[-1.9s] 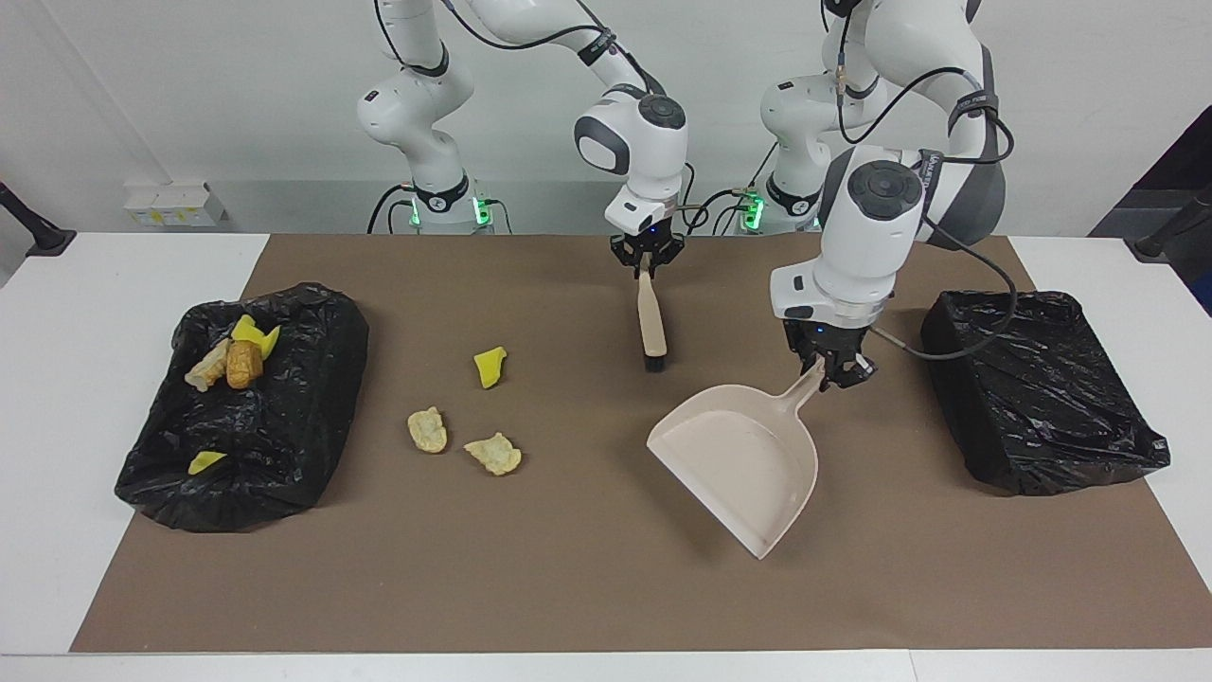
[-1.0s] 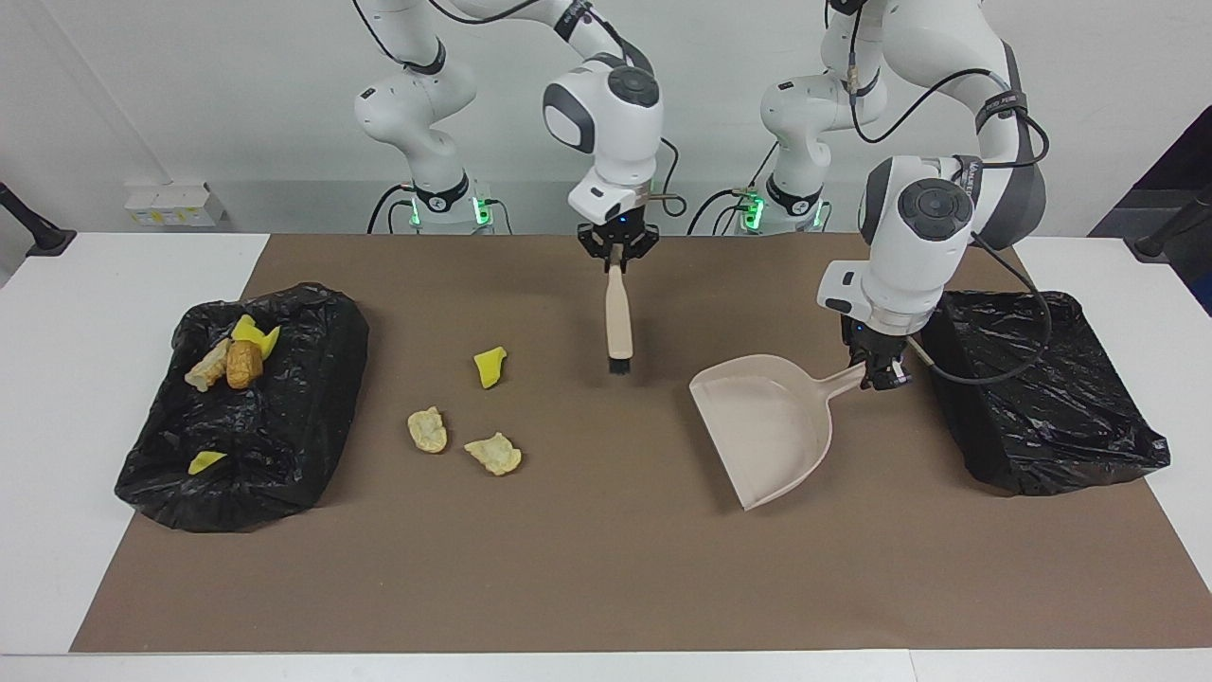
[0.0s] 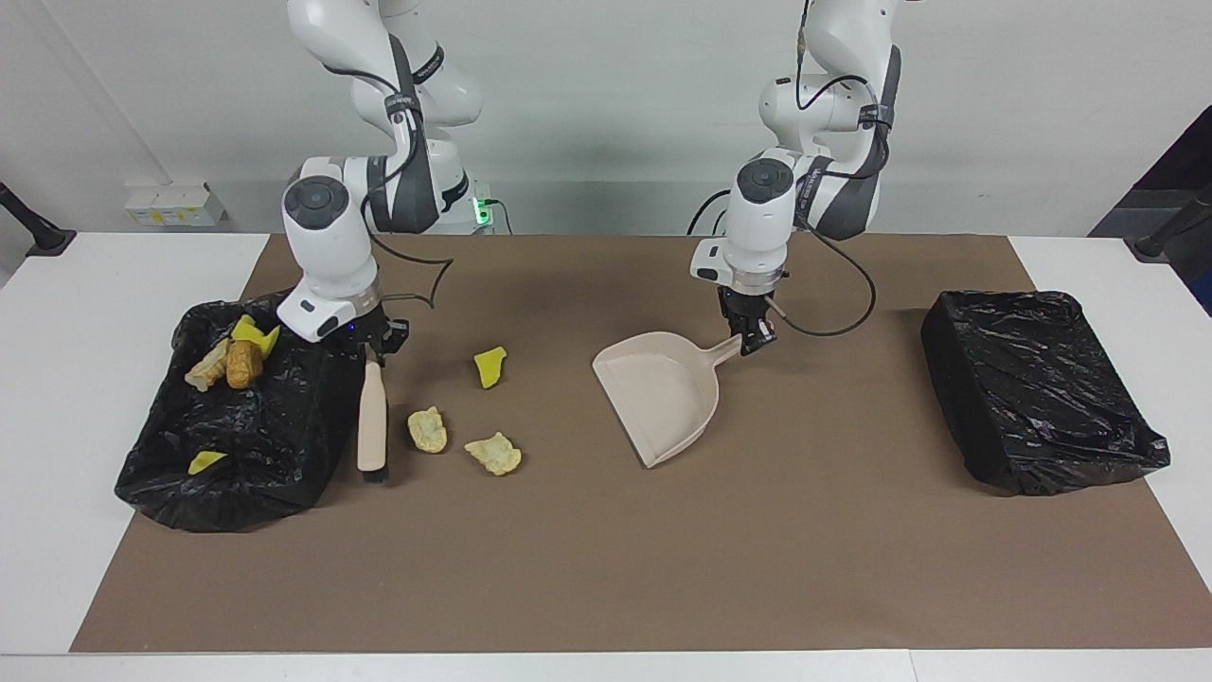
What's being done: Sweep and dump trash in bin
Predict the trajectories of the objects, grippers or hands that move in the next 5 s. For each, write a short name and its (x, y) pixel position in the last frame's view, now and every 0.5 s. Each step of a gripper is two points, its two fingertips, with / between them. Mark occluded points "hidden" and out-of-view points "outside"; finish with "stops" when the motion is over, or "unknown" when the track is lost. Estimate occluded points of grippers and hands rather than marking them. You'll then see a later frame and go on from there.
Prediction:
beige hand brush: (373, 417) (397, 429) (510, 411) (592, 382) (632, 366) (581, 364) (504, 351) (464, 334) (490, 340) (576, 362) (604, 361)
yellow sponge piece: (489, 366) (489, 366) (489, 366) (489, 366) (489, 366) (489, 366) (489, 366) (489, 366) (511, 373) (602, 384) (648, 388)
croissant piece: (428, 430) (428, 430) (529, 415) (604, 393) (623, 386) (623, 386) (623, 386) (623, 386) (623, 386) (647, 384) (679, 383)
croissant piece: (492, 453) (492, 453) (564, 451) (625, 440) (665, 426) (670, 419) (669, 417) (669, 417) (669, 417) (670, 418) (680, 422)
robot's right gripper: (366, 366)/(381, 365) (415, 382)/(429, 379) (484, 373)/(497, 368) (561, 347)/(573, 341) (610, 318)/(623, 312) (554, 316)/(568, 312) (495, 307)/(509, 308) (466, 279)/(478, 283) (500, 297)/(512, 300) (577, 321)/(590, 320) (609, 313)/(621, 309)

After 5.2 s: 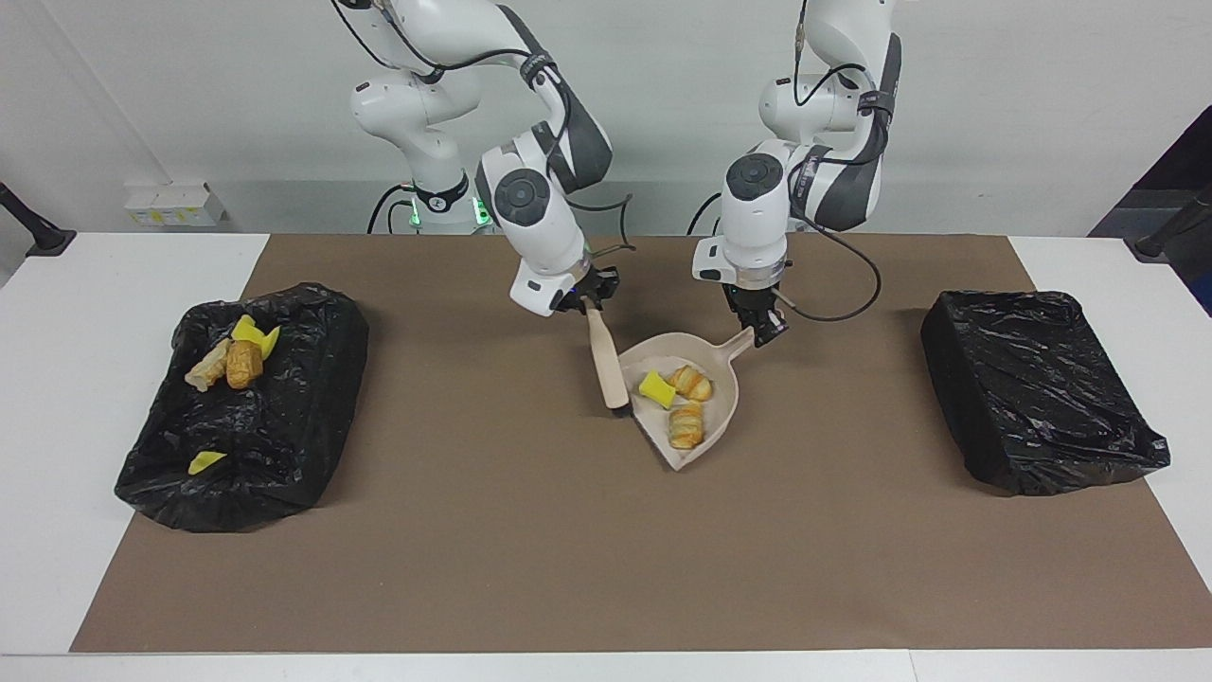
beige hand brush: (606, 358) (570, 345) (603, 324) (640, 309) (656, 308) (656, 301) stops
beige dustpan: (682, 390) (699, 408) (805, 422) (933, 409) (1027, 377) (1085, 345) (1110, 313) (1108, 294) (1125, 303) (985, 367) (861, 402)
yellow sponge piece: (657, 388) (676, 410) (777, 432) (901, 419) (994, 382) (1046, 352) (1039, 343) (1009, 356) (1004, 356) hidden (1004, 356)
croissant piece: (691, 383) (706, 398) (800, 409) (918, 396) (1014, 362) (1077, 335) (1071, 321) (990, 331) (964, 322) hidden (964, 322)
croissant piece: (686, 424) (717, 442) (828, 454) (955, 440) (1046, 404) (1097, 374) (1076, 384) (1047, 394) (1049, 398) hidden (1049, 398)
robot's left gripper: (748, 334)/(759, 344) (747, 339)/(762, 348) (815, 332)/(834, 337) (930, 311)/(950, 314) (1035, 282)/(1055, 288) (1135, 253)/(1158, 260) (1193, 214)/outside (1191, 191)/outside (1208, 194)/outside (1044, 268)/(1066, 277) (870, 299)/(891, 303)
robot's right gripper: (588, 312)/(601, 308) (551, 301)/(565, 298) (590, 280)/(603, 279) (630, 264)/(643, 263) (647, 273)/(660, 273) (634, 267)/(680, 267) (581, 256)/(636, 256) (492, 265)/(554, 259) (402, 275)/(468, 267) (307, 280)/(375, 281) (277, 277)/(346, 280)

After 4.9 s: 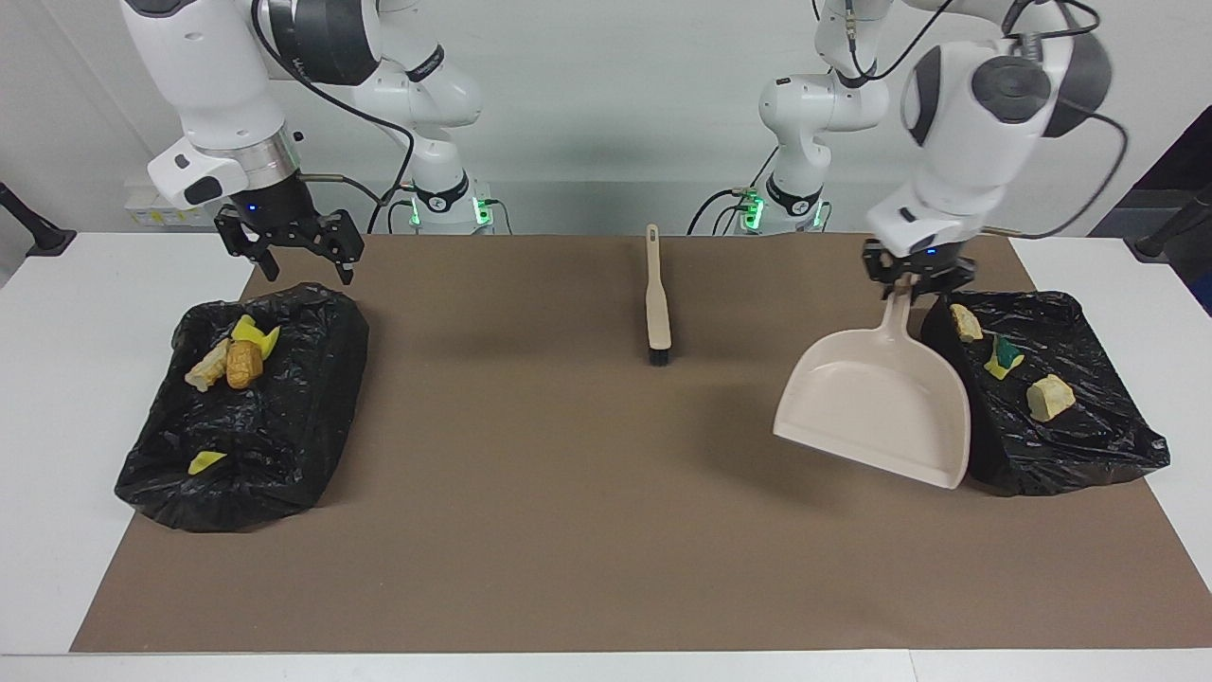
beige dustpan: (877, 400) (732, 422) (656, 457) (656, 474) stops
robot's left gripper: (887, 296)/(908, 301) (725, 325)/(745, 326) (646, 368)/(663, 369) (652, 393)/(669, 394) (657, 397)/(706, 398) (744, 386)/(802, 377) (858, 325)/(923, 322) (916, 274)/(981, 270) (924, 233)/(991, 231) (924, 227)/(992, 225) (921, 224)/(989, 222)
robot's right gripper: (276, 277)/(345, 280) (283, 271)/(351, 274) (291, 256)/(357, 260) stops

